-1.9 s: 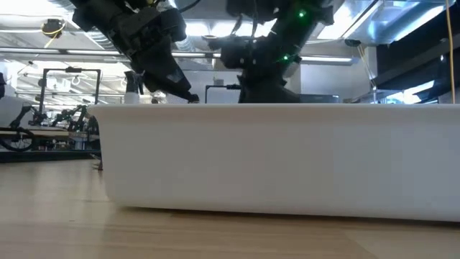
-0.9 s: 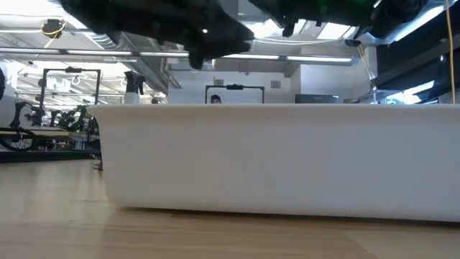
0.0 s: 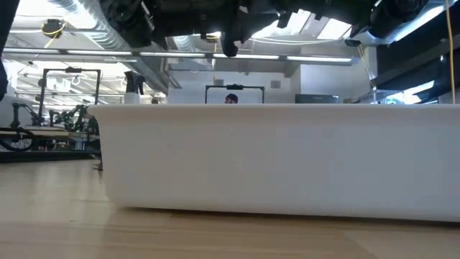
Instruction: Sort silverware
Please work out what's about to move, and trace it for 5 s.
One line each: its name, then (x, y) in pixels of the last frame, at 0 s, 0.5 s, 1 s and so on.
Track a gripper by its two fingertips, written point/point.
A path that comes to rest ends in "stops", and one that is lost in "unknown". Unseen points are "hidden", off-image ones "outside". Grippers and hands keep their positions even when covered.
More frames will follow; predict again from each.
metal spoon: hidden hidden hidden hidden hidden (260, 19) (248, 49) (256, 62) (257, 73) stops
robot's left gripper: (279, 15)/(284, 2) (279, 13)/(283, 2) (281, 7)/(282, 6) (282, 8)/(282, 8) (283, 15)/(283, 15) (277, 55)/(277, 55) (234, 99)/(234, 99) (229, 91)/(229, 91) (220, 119)/(220, 119) (220, 117)/(220, 117) (217, 117)/(217, 117)
robot's right gripper: outside outside outside outside outside outside/(266, 1) (273, 35)/(276, 32) (301, 43)/(307, 36) (296, 27)/(297, 17) outside (245, 24)/(245, 24)

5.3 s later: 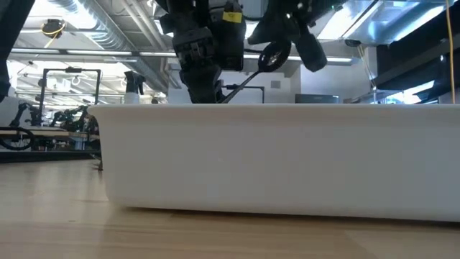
metal spoon: (256, 75) (261, 80) (267, 85) (271, 88) (276, 92) (284, 101) (290, 109) hidden hidden hidden hidden
robot's left gripper: (213, 118)/(213, 118) (211, 118)/(211, 118) (210, 118)/(210, 118) (210, 120)/(210, 120) (209, 115)/(209, 115) (223, 133)/(223, 133) (218, 126)/(218, 126) (220, 148)/(220, 148) (222, 149)/(222, 149) (226, 147)/(226, 147) (227, 151)/(226, 145)
robot's right gripper: (250, 41)/(250, 41) (259, 52)/(259, 52) (269, 67)/(269, 67) (277, 79)/(277, 79) (298, 60)/(298, 60) (308, 63)/(308, 63) (321, 71)/(321, 71) stops

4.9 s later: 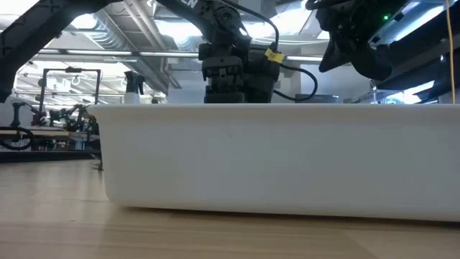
robot's left gripper: (227, 151)/(226, 145) (228, 155)/(226, 150) (244, 156)/(242, 153) (247, 138)/(245, 141) (223, 100)/(223, 103) (175, 115)/(176, 116) (153, 145)/(156, 145) (141, 151)/(144, 151) (130, 159)/(135, 160) (134, 173)/(139, 175) (138, 176)/(139, 177)
robot's right gripper: (320, 71)/(320, 71) (320, 71)/(320, 71) (320, 71)/(320, 71) (320, 72)/(320, 72) (320, 74)/(320, 74) (315, 73)/(315, 73) (311, 71)/(311, 71) stops

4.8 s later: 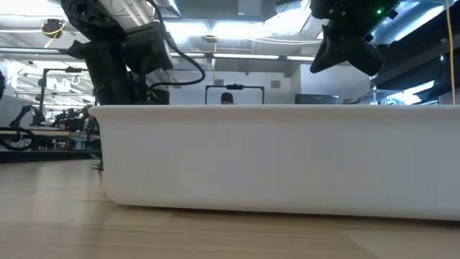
slim metal utensil: hidden hidden hidden hidden (214, 87) (248, 99) hidden hidden hidden hidden hidden
metal fork: (115, 166) (114, 166) (109, 164) (80, 165) stops
robot's left gripper: (136, 176)/(139, 177) (139, 172)/(140, 172) (150, 142)/(150, 142) (173, 127)/(173, 127) (219, 75)/(219, 75) (258, 105)/(258, 105) (271, 131)/(271, 131) (261, 147)/(261, 147) (262, 151)/(262, 150) (256, 96)/(256, 95) (152, 127)/(157, 128)
robot's right gripper: (311, 71)/(311, 71) (311, 71)/(311, 71) (311, 71)/(311, 71) (311, 72)/(311, 72) (310, 72)/(310, 72) (315, 60)/(315, 60) (320, 65)/(320, 65) stops

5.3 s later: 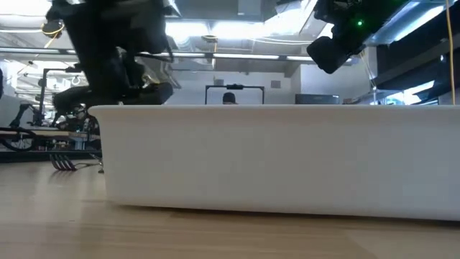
metal fork: (78, 164) (78, 164) (78, 164) (78, 164) (78, 164) (76, 164) (67, 164) (59, 164) stops
slim metal utensil: (115, 168) (115, 168) (115, 168) (115, 168) (112, 168) (107, 158) (138, 119) (170, 79) (217, 70) hidden hidden
robot's left gripper: (128, 142)/(136, 141) (125, 145)/(133, 144) (115, 160)/(125, 158) (110, 158)/(119, 156) (105, 170)/(114, 169) (103, 168)/(104, 168) (112, 141)/(112, 141) (184, 76)/(184, 76) (234, 67)/(234, 67) (274, 118)/(274, 118) (271, 146)/(271, 146)

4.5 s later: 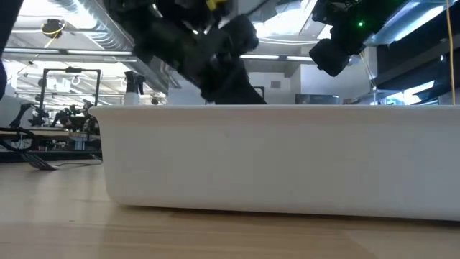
flat-handled metal utensil: hidden hidden hidden hidden hidden hidden hidden hidden hidden (126, 170) (113, 170)
robot's left gripper: (274, 118)/(274, 118) (271, 146)/(271, 146) (268, 149)/(268, 149) (269, 147)/(269, 147) (253, 84)/(256, 84) (201, 135)/(203, 137) (166, 145)/(172, 144) (145, 145)/(152, 143) (148, 156)/(155, 154) (146, 170)/(154, 168) (132, 172)/(138, 173)
robot's right gripper: (319, 68)/(319, 68) (319, 68)/(319, 68) (319, 69)/(319, 69) (317, 68)/(317, 68) (317, 70)/(317, 70) (319, 78)/(319, 78) (318, 80)/(318, 80) (318, 80)/(318, 80) (313, 78)/(313, 78) stops

